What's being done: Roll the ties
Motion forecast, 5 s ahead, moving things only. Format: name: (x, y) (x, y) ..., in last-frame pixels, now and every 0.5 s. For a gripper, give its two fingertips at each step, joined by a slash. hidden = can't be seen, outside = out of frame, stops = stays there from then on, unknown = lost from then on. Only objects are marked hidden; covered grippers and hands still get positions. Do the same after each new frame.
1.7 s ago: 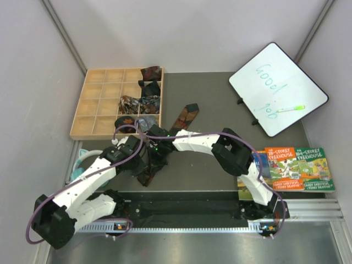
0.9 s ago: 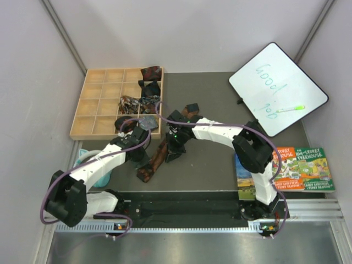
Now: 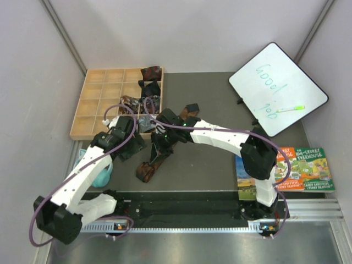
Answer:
left gripper: (123, 161)/(146, 147) (124, 171)/(142, 157) (125, 180)/(138, 167) (129, 180)/(141, 169) (133, 180)/(144, 170) (138, 180)/(146, 171) (141, 180)/(147, 172) (139, 180)/(144, 174) (135, 180)/(141, 173) (133, 183)/(139, 175) (133, 182)/(139, 175)
right gripper: (150, 163)/(155, 162) (148, 165)/(153, 164) (146, 167)/(151, 166) (148, 166)/(152, 165) (149, 165)/(153, 164) (150, 164)/(154, 164) (150, 164)/(154, 164) (150, 164)/(153, 164) (150, 165)/(154, 164) (152, 166)/(156, 164) (146, 178)/(151, 176)

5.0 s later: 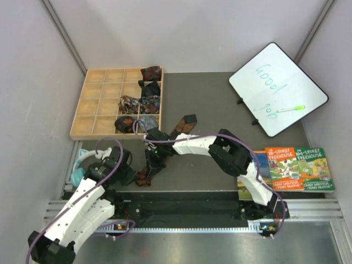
left gripper: (133, 182)/(139, 175) (133, 177)/(142, 169) (133, 173)/(146, 163) (130, 174)/(143, 165) (127, 175)/(140, 166) (129, 172)/(143, 163) (129, 166)/(145, 156) (125, 161)/(145, 149) (121, 159)/(137, 151) (125, 164)/(138, 157) (128, 166)/(141, 159)
right gripper: (146, 178)/(151, 177) (149, 175)/(153, 174) (152, 172)/(156, 171) (147, 173)/(151, 172) (142, 175)/(146, 174) (144, 169)/(148, 168) (154, 165)/(158, 164) (166, 167)/(170, 166) (162, 180)/(167, 179) (149, 178)/(154, 178) (149, 177)/(154, 176)

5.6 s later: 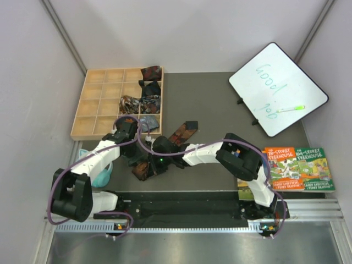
brown patterned tie: (164, 151) (164, 151) (164, 151) (164, 151) (164, 151) (165, 151) (166, 151) (166, 151) (166, 151) (168, 157) (170, 161)
left gripper: (131, 167)/(145, 161) (131, 169)/(146, 161) (123, 163)/(145, 152) (113, 170)/(136, 151) (115, 178)/(135, 160) (120, 183)/(136, 168) (124, 185)/(138, 170) (129, 184)/(140, 168) (133, 181)/(142, 168) (132, 175)/(142, 166) (132, 172)/(144, 164)
right gripper: (150, 175)/(155, 175) (150, 176)/(155, 175) (149, 170)/(154, 169) (140, 161)/(145, 161) (145, 163)/(150, 162) (150, 164)/(154, 163) (151, 164)/(155, 163) (151, 164)/(155, 163) (151, 164)/(155, 163) (147, 170)/(151, 169) (146, 175)/(150, 173)

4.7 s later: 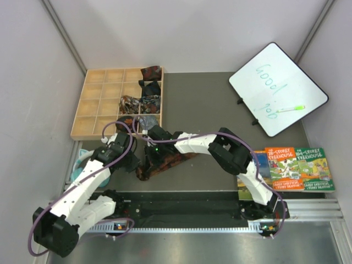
left gripper: (130, 172)/(141, 164) (134, 173)/(146, 164) (138, 171)/(152, 163) (143, 168)/(158, 161) (149, 165)/(165, 158) (147, 157)/(168, 150) (133, 152)/(152, 147) (137, 155)/(149, 153) (140, 157)/(150, 156) (141, 158)/(152, 157) (140, 151)/(152, 150)
right gripper: (144, 174)/(149, 173) (147, 175)/(151, 173) (155, 169)/(159, 168) (166, 164)/(170, 163) (181, 166)/(185, 165) (174, 173)/(178, 172) (160, 180)/(165, 181) (154, 180)/(159, 181) (149, 179)/(154, 181) (143, 178)/(149, 183) (142, 181)/(149, 185)

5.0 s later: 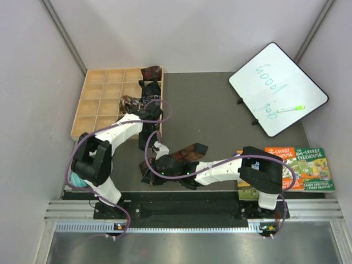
left gripper: (140, 151)/(152, 150) (141, 153)/(153, 152) (140, 155)/(152, 154) (137, 155)/(151, 154) (138, 151)/(153, 148) (136, 144)/(155, 138) (121, 155)/(145, 146) (123, 173)/(140, 161) (125, 177)/(142, 164) (128, 178)/(145, 165) (134, 178)/(148, 167)
right gripper: (141, 180)/(149, 184) (148, 187)/(156, 189) (147, 182)/(153, 185) (145, 181)/(151, 184) (147, 178)/(154, 182) (153, 170)/(160, 175) (156, 161)/(163, 162) (152, 163)/(158, 162) (154, 165)/(160, 164) (158, 166)/(163, 165) (158, 166)/(164, 165)

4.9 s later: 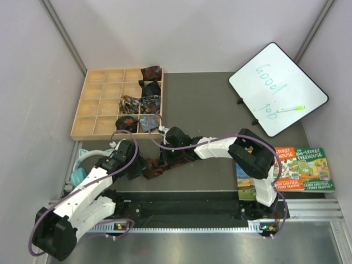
brown patterned tie: (173, 161) (173, 161) (173, 162) (171, 164) (174, 166) (176, 166) (172, 166) (168, 166) (165, 167) stops
left gripper: (133, 179)/(147, 166) (139, 175)/(150, 167) (141, 170)/(153, 164) (144, 166)/(159, 164) (152, 162)/(167, 161) (154, 159)/(172, 158) (147, 157)/(167, 157) (141, 158)/(159, 158) (141, 159)/(157, 160) (145, 161)/(158, 164) (152, 166)/(164, 169)
right gripper: (158, 166)/(164, 165) (158, 166)/(164, 165) (158, 167)/(163, 166) (157, 170)/(163, 168) (166, 173)/(171, 172) (177, 179)/(181, 178) (172, 176)/(177, 174) (175, 172)/(180, 171) (187, 167)/(191, 166) (193, 164)/(199, 164) (196, 163)/(202, 164)

